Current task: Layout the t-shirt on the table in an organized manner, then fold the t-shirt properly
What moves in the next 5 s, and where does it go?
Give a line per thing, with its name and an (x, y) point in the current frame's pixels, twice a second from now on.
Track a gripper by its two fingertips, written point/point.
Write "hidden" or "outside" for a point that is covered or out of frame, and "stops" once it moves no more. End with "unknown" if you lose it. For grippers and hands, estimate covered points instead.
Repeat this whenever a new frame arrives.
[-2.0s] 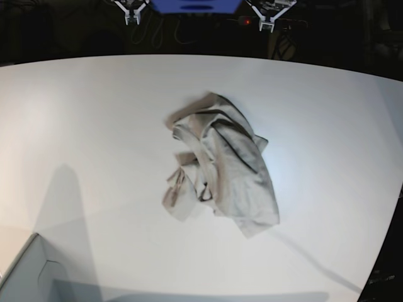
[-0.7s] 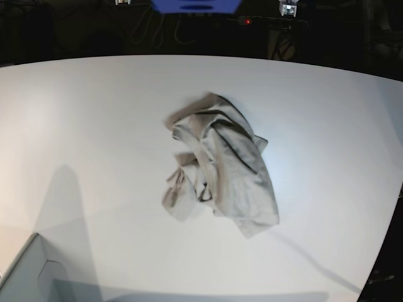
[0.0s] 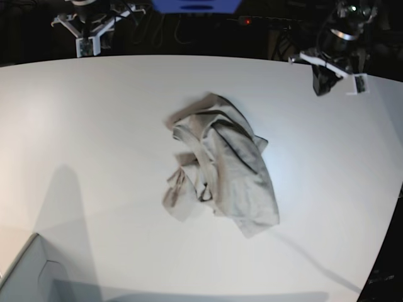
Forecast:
grey t-shirt: (223, 165) (223, 165) (223, 165) (230, 158) (239, 151) (244, 146) (250, 141) (244, 141) (221, 144) (202, 146) (187, 145)
robot's left gripper: (316, 90)/(316, 90) (297, 135)/(286, 139) (276, 141)/(258, 146) (276, 137)/(276, 137) (302, 120)/(302, 121) (301, 111)/(301, 111) (301, 108)/(300, 108) (326, 112)/(326, 112) (356, 137)/(356, 138) (243, 103)/(243, 103) (302, 126)/(291, 136)
robot's right gripper: (108, 44)/(108, 44) (119, 58)/(106, 61) (127, 60)/(105, 64) (127, 67)/(105, 71) (175, 104)/(151, 112) (219, 102)/(199, 113) (210, 102)/(198, 109) (163, 146)/(162, 146) (125, 179)/(123, 180) (115, 178)/(113, 179) (82, 154)/(80, 154)

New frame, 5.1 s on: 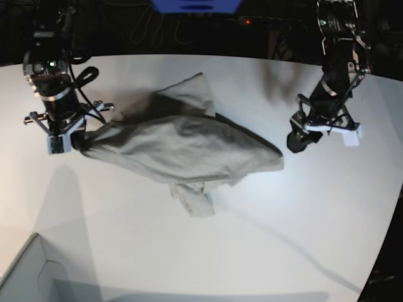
grey t-shirt: (184, 145) (184, 142) (184, 142) (188, 152) (176, 173) (139, 170) (139, 159) (139, 160) (138, 159) (148, 159) (168, 163)
robot's left gripper: (303, 136)/(294, 147) (293, 154)/(286, 166) (276, 162)/(276, 162) (294, 227)/(293, 227) outside outside (182, 269)/(165, 273) (239, 191)/(225, 197) (232, 177)/(220, 182) (240, 173)/(239, 174) (323, 185)/(323, 185)
robot's right gripper: (82, 148)/(80, 148) (84, 130)/(82, 131) (84, 131)/(82, 131) (82, 129)/(81, 129) (82, 124)/(81, 124) (54, 130)/(52, 130) (48, 137)/(46, 137) (44, 139)/(42, 139) (44, 139)/(43, 138) (47, 138)/(46, 138) (50, 151)/(49, 150)

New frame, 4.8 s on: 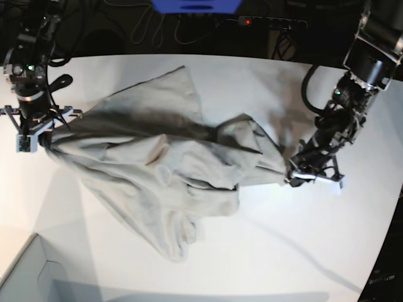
grey t-shirt: (165, 160) (172, 166) (178, 171) (185, 176) (185, 176) (185, 176) (187, 176) (189, 175) stops
robot's left gripper: (293, 183)/(293, 184) (365, 187)/(365, 187) (381, 234)/(380, 235) (368, 234)/(363, 247) (375, 171)/(371, 184) (378, 136)/(374, 150) (375, 123)/(371, 136) (376, 119)/(372, 132) (373, 134)/(368, 146) (359, 157)/(354, 170) (345, 167)/(345, 167)
robot's right gripper: (48, 144)/(47, 144) (57, 162)/(55, 162) (57, 180)/(56, 180) (64, 191)/(51, 192) (87, 143)/(72, 145) (156, 107)/(136, 116) (166, 98)/(147, 106) (147, 89)/(146, 89) (105, 128)/(104, 128) (107, 124)/(106, 124) (105, 124)/(104, 124)

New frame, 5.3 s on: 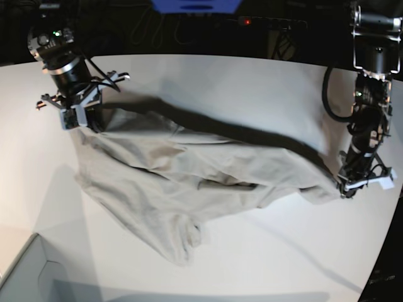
grey t-shirt: (190, 174) (191, 175) (192, 176) (193, 177) (193, 177) (194, 178) (194, 181) (189, 194) (183, 227) (183, 271) (195, 266)
robot's left gripper: (350, 192)/(349, 192) (386, 184)/(386, 185) (363, 191)/(362, 192) (356, 180)/(348, 197) (360, 133)/(353, 150) (337, 159)/(337, 160) (367, 153)/(367, 154) (370, 163)/(370, 164) (351, 295)/(351, 296) outside outside
robot's right gripper: (102, 128)/(101, 128) (68, 161)/(67, 161) (70, 165)/(69, 165) (77, 162)/(75, 162) (77, 162)/(75, 162) (80, 160)/(79, 160) (80, 163)/(79, 163) (78, 177)/(77, 177) (43, 297)/(42, 297) outside outside

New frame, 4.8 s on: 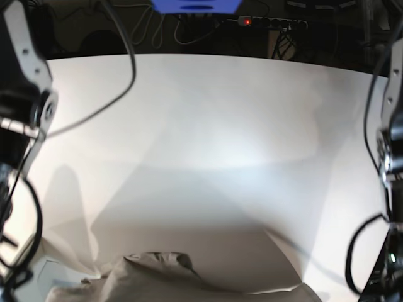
grey t-shirt: (189, 280) (202, 238) (211, 186) (211, 190) stops
robot's left gripper: outside (357, 197)/(357, 198) (356, 142)/(356, 144) (361, 148)/(356, 170) (351, 113)/(349, 135) (344, 151)/(344, 151) (343, 149)/(343, 150) (346, 131)/(342, 152) (350, 126)/(348, 142) (348, 132)/(347, 140) (348, 156)/(348, 157)
robot's right gripper: outside (72, 197)/(71, 198) (91, 128)/(90, 128) (86, 159)/(85, 159) (90, 159)/(89, 159) (91, 159)/(90, 159) (91, 160)/(89, 160) (91, 160)/(89, 160) (90, 160)/(89, 160) (90, 161)/(89, 161) (90, 165)/(89, 165)

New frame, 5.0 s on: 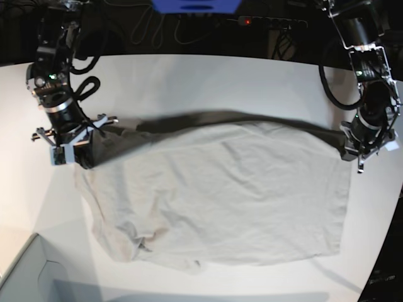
grey t-shirt: (211, 192) (211, 199) (211, 199) (211, 199) (211, 199) (212, 202) stops
robot's left gripper: (348, 156)/(348, 157) (357, 164)/(356, 165) (342, 170)/(342, 170) (351, 168)/(333, 180) (352, 145)/(342, 155) (352, 158)/(342, 167) (362, 164)/(352, 174) (362, 150)/(351, 159) stops
robot's right gripper: (90, 165)/(89, 165) (85, 172)/(84, 172) (85, 178)/(84, 178) (85, 176)/(84, 176) (86, 176)/(85, 176) (89, 204)/(88, 204) (122, 214)/(114, 216) (132, 189)/(113, 194) (142, 166)/(124, 170) (135, 175)/(117, 178) (136, 168)/(119, 171)

